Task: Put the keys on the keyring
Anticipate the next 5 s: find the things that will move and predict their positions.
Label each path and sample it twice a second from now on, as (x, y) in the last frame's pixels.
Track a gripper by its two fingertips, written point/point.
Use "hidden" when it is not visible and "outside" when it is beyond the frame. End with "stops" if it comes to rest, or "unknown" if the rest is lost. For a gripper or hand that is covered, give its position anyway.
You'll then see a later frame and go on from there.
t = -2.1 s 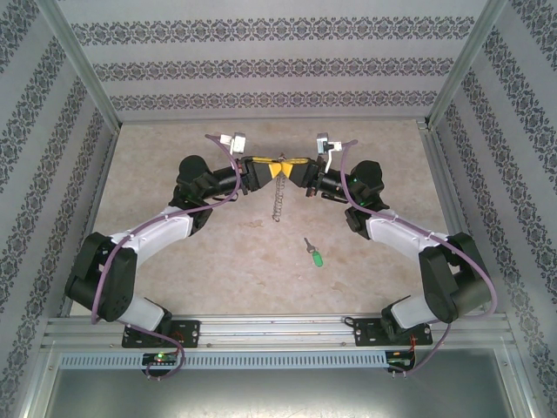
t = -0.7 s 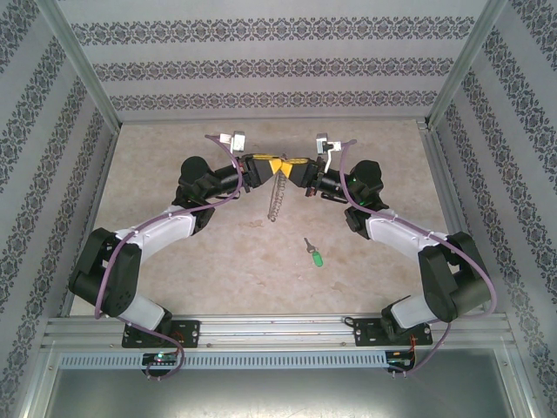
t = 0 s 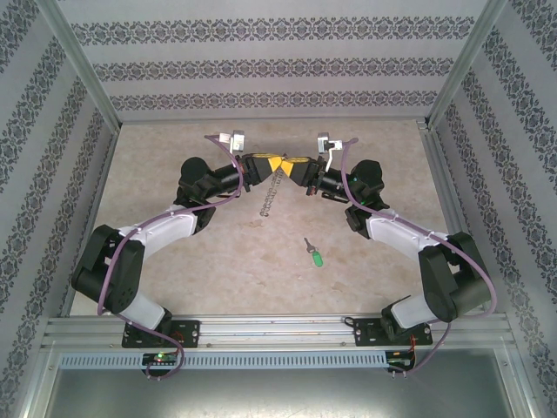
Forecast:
large metal keyring with small rings: (275, 185) (276, 185) (277, 185) (282, 192) (287, 199) (291, 201) (292, 197) (293, 193) (293, 191) (290, 191) (288, 193)
robot's left gripper: (280, 159)/(280, 160) (281, 160)/(283, 163) (280, 159)/(280, 159) (284, 170)/(284, 170) (288, 174)/(288, 174) (289, 175)/(289, 176) (289, 175)/(289, 175) (275, 154)/(279, 160) (276, 157)/(279, 161) (285, 162)/(286, 165) (289, 165)/(290, 168)
robot's right gripper: (282, 164)/(282, 164) (282, 164)/(282, 164) (282, 164)/(282, 164) (302, 159)/(304, 156) (298, 175)/(301, 172) (292, 182)/(294, 179) (290, 182)/(290, 181) (298, 175)/(298, 175) (296, 170)/(296, 170) stops

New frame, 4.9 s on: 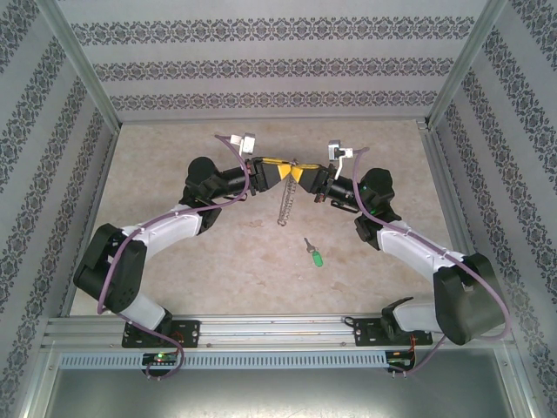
large metal keyring with small rings: (288, 192) (286, 193) (299, 194) (294, 203) (297, 207) (293, 210) (292, 209) (294, 202) (296, 195) (295, 192) (293, 190)
robot's left gripper: (289, 165)/(290, 168) (290, 166)/(291, 166) (294, 172)/(294, 172) (299, 179)/(299, 179) (298, 185)/(298, 185) (298, 184)/(298, 185) (282, 161)/(284, 166) (279, 152)/(281, 155) (289, 163)/(290, 165) stops
robot's right gripper: (292, 169)/(292, 169) (292, 169)/(292, 169) (310, 167)/(312, 164) (309, 176)/(312, 173) (303, 184)/(306, 181) (299, 185)/(300, 185) (305, 179)/(305, 179) (309, 167)/(310, 167) (301, 165)/(301, 165) stops

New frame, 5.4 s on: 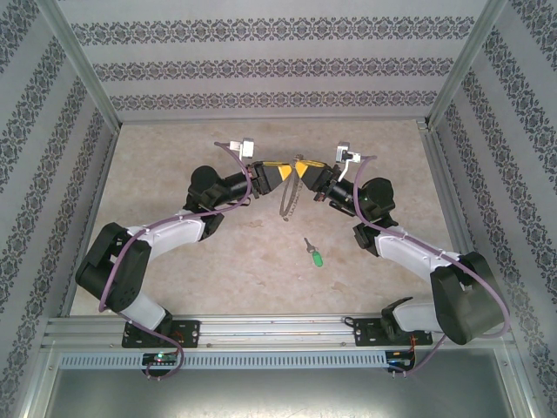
large metal keyring with small rings: (292, 188) (293, 185) (295, 186) (296, 193) (296, 203) (296, 206) (299, 206) (300, 204) (300, 200) (299, 197) (295, 194)
robot's left gripper: (289, 166)/(290, 168) (289, 165)/(290, 167) (291, 163)/(292, 165) (293, 167)/(293, 167) (298, 178)/(298, 178) (299, 181)/(299, 181) (299, 182)/(299, 182) (299, 183)/(299, 183) (289, 167)/(291, 171) (284, 159)/(285, 162) (291, 163)/(291, 166)
robot's right gripper: (297, 164)/(297, 163) (296, 164)/(296, 164) (293, 164)/(293, 164) (311, 161)/(313, 159) (313, 176)/(315, 174) (303, 187)/(305, 185) (301, 187)/(303, 185) (302, 184)/(303, 183) (304, 180)/(304, 179) (308, 170)/(308, 170) (300, 169)/(300, 169)

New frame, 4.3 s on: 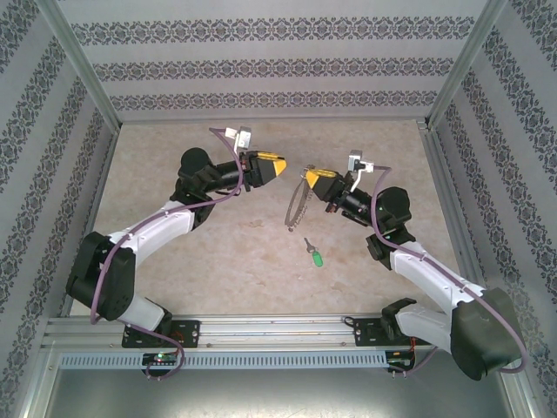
large metal keyring with small rings: (300, 199) (296, 195) (292, 191) (292, 191) (292, 192) (293, 192) (294, 192) (291, 198) (285, 205) (277, 210) (281, 210)
robot's left gripper: (284, 160)/(285, 163) (289, 162)/(290, 165) (293, 167)/(293, 169) (293, 169)/(293, 171) (294, 169)/(294, 171) (293, 168)/(294, 169) (294, 166)/(294, 166) (292, 177)/(293, 177) (285, 184)/(285, 184) (277, 191)/(277, 191) (277, 191)/(277, 191)
robot's right gripper: (308, 173)/(308, 173) (302, 170)/(302, 170) (298, 168)/(298, 168) (298, 168)/(298, 168) (297, 167)/(298, 167) (297, 166)/(297, 166) (297, 166)/(297, 166) (320, 174)/(326, 173) (325, 222)/(341, 227) (319, 243)/(330, 245) (314, 244)/(323, 246)

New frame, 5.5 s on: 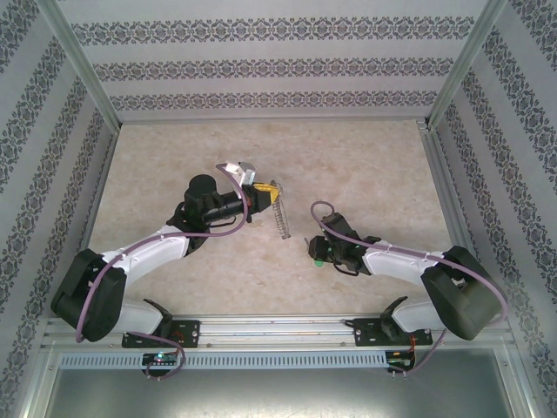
large metal keyring with small rings: (279, 209) (280, 211) (281, 214) (282, 213) (287, 214) (293, 216) (288, 216) (283, 212) (288, 216) stops
key with green tag: (314, 253) (316, 243) (317, 233) (322, 217) (317, 210) (312, 206) (311, 207) (307, 209) (298, 210) stops
robot's left gripper: (277, 191)/(277, 191) (277, 191)/(277, 191) (279, 194)/(279, 194) (282, 193)/(282, 193) (287, 194)/(287, 194) (291, 197)/(291, 197) (287, 199)/(288, 199) (284, 194)/(284, 194) (288, 198)/(288, 198) (290, 201)/(290, 201) (291, 203)/(291, 203)
robot's right gripper: (312, 248)/(318, 249) (313, 249)/(318, 249) (317, 243)/(317, 243) (322, 209)/(322, 209) (317, 202)/(317, 202) (314, 198)/(314, 198) (314, 197)/(314, 196) (309, 201)/(309, 201) (297, 202)/(297, 201) (293, 199)/(293, 199) (293, 197)/(294, 197)

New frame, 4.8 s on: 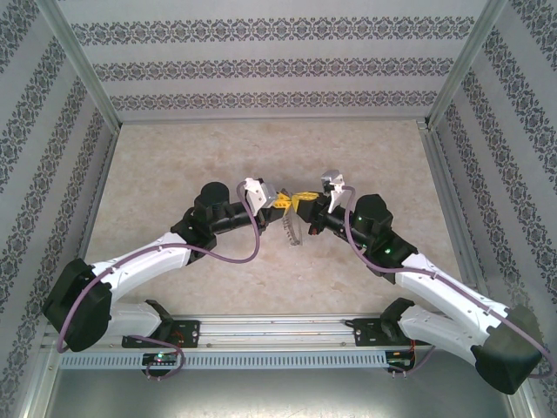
key with green tag: (295, 208) (298, 209) (298, 211) (298, 210) (304, 206) (313, 208) (319, 226) (318, 235) stops
robot's right gripper: (293, 198)/(293, 198) (296, 197)/(297, 197) (300, 199)/(300, 199) (296, 199)/(297, 199) (299, 196)/(299, 196) (316, 194)/(316, 194) (321, 217)/(322, 217) (323, 231)/(323, 231) (317, 227)/(325, 228) (320, 198)/(326, 197) (302, 200)/(305, 196)

